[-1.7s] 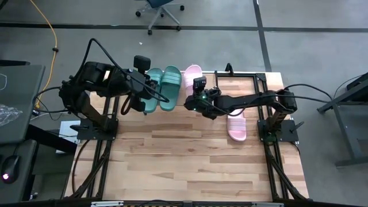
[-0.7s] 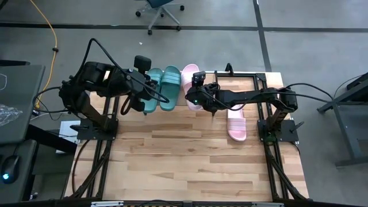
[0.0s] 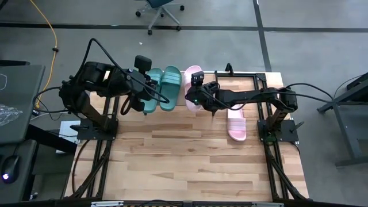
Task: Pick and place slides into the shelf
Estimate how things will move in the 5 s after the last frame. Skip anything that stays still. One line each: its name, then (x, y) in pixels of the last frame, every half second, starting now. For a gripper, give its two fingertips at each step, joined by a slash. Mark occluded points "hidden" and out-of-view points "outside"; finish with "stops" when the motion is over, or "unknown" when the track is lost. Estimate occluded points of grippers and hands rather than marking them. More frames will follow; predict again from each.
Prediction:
robot's left gripper: (157, 82)/(157, 82) (157, 82)/(157, 82) (157, 82)/(157, 82) (157, 82)/(157, 82) (157, 82)/(157, 82) (157, 82)/(157, 82) (157, 82)/(157, 82) (162, 80)/(162, 80) (160, 66)/(160, 66) (159, 63)/(159, 63) (158, 63)/(158, 63)
robot's right gripper: (192, 78)/(192, 80) (191, 79)/(191, 82) (190, 81)/(190, 84) (189, 83)/(189, 86) (191, 83)/(191, 86) (188, 89)/(189, 91) (191, 81)/(194, 81) (204, 82)/(206, 81) (210, 77)/(211, 76) (211, 74)/(213, 71) (205, 81)/(206, 79)

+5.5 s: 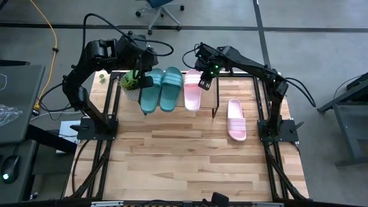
robot's left gripper: (158, 63)/(158, 63) (157, 63)/(157, 63) (153, 78)/(153, 78) (140, 87)/(140, 87) (136, 100)/(136, 100) (134, 102)/(134, 102) (137, 99)/(137, 99) (140, 99)/(140, 99) stops

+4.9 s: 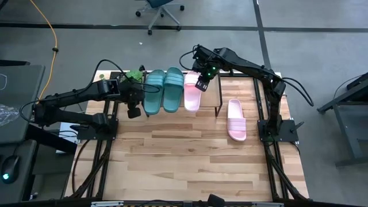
robot's right gripper: (199, 84)/(200, 81) (202, 82)/(203, 79) (204, 79)/(205, 77) (204, 72)/(206, 70) (203, 68)/(205, 67) (204, 69)/(206, 67) (202, 73)/(203, 71) (202, 72)/(204, 70) (205, 63)/(207, 61) (193, 70)/(195, 69) (191, 81)/(192, 78)

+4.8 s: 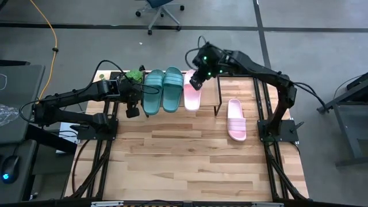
pink slide sandal: (193, 90) (193, 90) (193, 90) (193, 90) (193, 90) (193, 89) (195, 87) (196, 84) (193, 86) (192, 80) (195, 75)
robot's left gripper: (140, 99)/(140, 99) (140, 100)/(140, 100) (140, 100)/(140, 100) (140, 100)/(140, 100) (140, 100)/(140, 100) (140, 100)/(140, 100) (140, 100)/(140, 100) (140, 100)/(140, 100) (137, 93)/(137, 93) (138, 84)/(138, 84) (142, 81)/(142, 81)
robot's right gripper: (191, 79)/(192, 77) (190, 85)/(192, 79) (191, 86)/(193, 79) (189, 87)/(190, 80) (190, 85)/(191, 79) (191, 83)/(191, 81) (195, 78)/(195, 78) (198, 75)/(198, 75) (196, 78)/(196, 78) (196, 75)/(196, 75) (196, 72)/(196, 72)

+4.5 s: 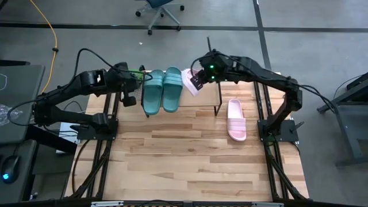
pink slide sandal: (192, 80) (195, 75) (198, 70) (204, 70) (203, 85) (206, 86) (208, 82) (206, 91) (202, 94) stops
robot's left gripper: (138, 84)/(138, 84) (142, 81)/(142, 81) (145, 83)/(145, 83) (145, 84)/(145, 84) (145, 85)/(145, 85) (144, 85)/(144, 85) (143, 86)/(143, 86) (143, 86)/(143, 86) (143, 86)/(143, 86) (155, 91)/(155, 91) (178, 93)/(178, 93)
robot's right gripper: (196, 75)/(196, 75) (196, 72)/(196, 72) (197, 67)/(197, 67) (208, 82)/(208, 82) (209, 93)/(209, 93) (213, 93)/(213, 93) (213, 89)/(214, 90) (211, 88)/(214, 91) (202, 79)/(204, 82) (195, 81)/(196, 81) (205, 82)/(206, 80)

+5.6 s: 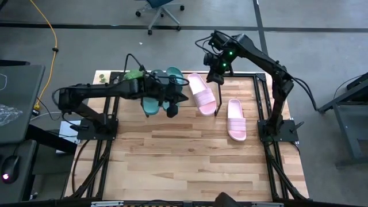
robot's left gripper: (188, 99)/(188, 99) (192, 100)/(192, 100) (193, 99)/(193, 99) (193, 100)/(193, 100) (196, 94)/(196, 94) (193, 93)/(193, 93) (193, 89)/(193, 89) stops
robot's right gripper: (206, 83)/(206, 80) (205, 84)/(205, 81) (207, 86)/(207, 83) (210, 79)/(211, 76) (211, 77)/(212, 74) (211, 77)/(212, 74) (211, 78)/(211, 75) (210, 77)/(210, 74) stops

